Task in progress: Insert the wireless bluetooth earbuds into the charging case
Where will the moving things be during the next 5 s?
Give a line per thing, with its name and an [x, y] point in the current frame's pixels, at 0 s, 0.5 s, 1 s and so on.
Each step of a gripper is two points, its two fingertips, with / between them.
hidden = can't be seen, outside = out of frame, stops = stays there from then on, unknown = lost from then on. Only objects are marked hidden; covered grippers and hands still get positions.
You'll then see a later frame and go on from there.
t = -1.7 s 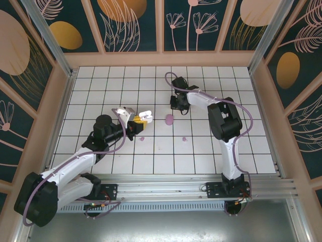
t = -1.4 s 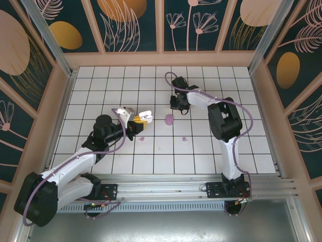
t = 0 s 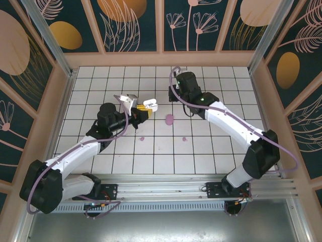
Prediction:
white charging case: [150, 105] [152, 106] [151, 105] [150, 104] [150, 105] [150, 105] [150, 106] [150, 106] [149, 105] [148, 104] [144, 103]
white earbud: hidden [155, 95] [154, 97] [153, 100] [152, 102] [152, 103] [152, 105] [152, 105] [152, 106] [147, 128] [137, 147]
robot's right gripper: [172, 89]/[173, 89] [163, 91]/[164, 91] [156, 97]/[156, 96] [156, 99]/[156, 99] [155, 101]/[156, 100] [155, 103]/[156, 102] [155, 105]/[156, 103] [156, 105]/[157, 103] [155, 107]/[157, 104] [154, 110]/[157, 106] [155, 109]/[158, 105]

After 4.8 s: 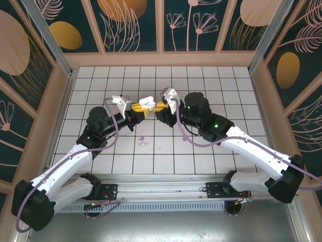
white charging case: [147, 103] [135, 104] [121, 104] [111, 105] [107, 106] stops
white earbud: [143, 145] [136, 147] [133, 146] [133, 146] hidden hidden [138, 137] hidden hidden hidden hidden
robot's left gripper: [146, 107]/[147, 108] [139, 105]/[141, 106] [121, 107]/[123, 108] [109, 109]/[111, 109] [106, 111]/[109, 111] stops
robot's right gripper: [154, 110]/[158, 106] [157, 106]/[161, 103] [154, 125]/[157, 124] [129, 148]/[129, 148] [128, 156]/[128, 156] [137, 143]/[137, 143] [148, 131]/[148, 131] [135, 136]/[138, 135] [136, 136]/[140, 134] [136, 135]/[140, 134] [141, 134]/[142, 133]

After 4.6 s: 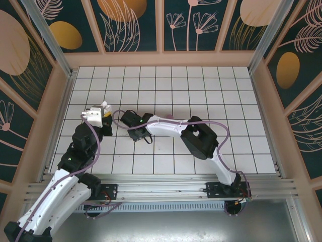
white charging case: [106, 108] [109, 108] [117, 109] [119, 109] [120, 109] [123, 110] [126, 110] [127, 111] [128, 112] [134, 114] [143, 118]
robot's left gripper: [105, 112]/[108, 113] [108, 113]/[110, 113] [116, 113]/[118, 114] [119, 114]/[121, 114] [120, 113]/[122, 113] [121, 113]/[124, 114] [126, 113]/[128, 114] [126, 115]/[128, 115] [126, 115]/[128, 115] [134, 117]/[136, 119] [141, 121]/[142, 123]
robot's right gripper: [137, 135]/[140, 134] [143, 132]/[144, 132] [148, 121]/[149, 121] [160, 137]/[161, 137] [167, 137]/[172, 138] [172, 135]/[177, 136] [168, 136]/[174, 138] [166, 136]/[170, 137] [166, 136]/[168, 137] [165, 120]/[166, 120] [155, 107]/[156, 106]

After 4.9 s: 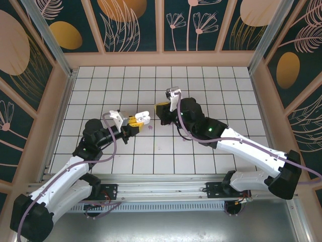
robot's right gripper: [157, 106]/[158, 105] [148, 112]/[149, 112] [147, 116]/[148, 115] [147, 117]/[147, 116] [148, 117]/[149, 116] [148, 120]/[150, 117] [148, 123]/[152, 118] [160, 108]/[165, 103] [151, 117]/[155, 113] [147, 119]/[152, 115] [150, 118]/[152, 116]

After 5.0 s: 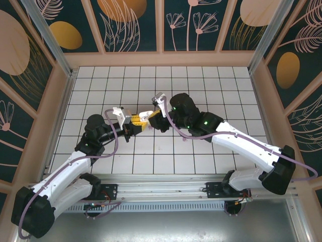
robot's right gripper: [149, 118]/[152, 116] [152, 119]/[153, 117] [151, 122]/[152, 121] [153, 123]/[153, 122] [151, 128]/[154, 121] [156, 121]/[161, 113] [155, 111]/[160, 107] [149, 115]/[152, 113] [157, 118]/[158, 113] [153, 121]/[156, 118] [152, 119]/[155, 116]

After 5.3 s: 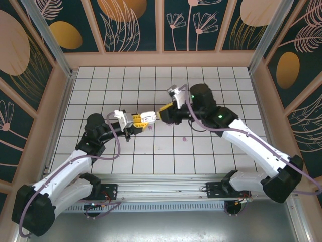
robot's right gripper: [158, 114]/[161, 111] [159, 113]/[162, 110] [158, 123]/[158, 123] [155, 125]/[155, 125] [151, 125]/[154, 122] [161, 114]/[161, 114] [160, 117]/[160, 117] [156, 120]/[156, 120] [151, 121]/[151, 121] [155, 122]/[155, 122] [160, 113]/[164, 111]

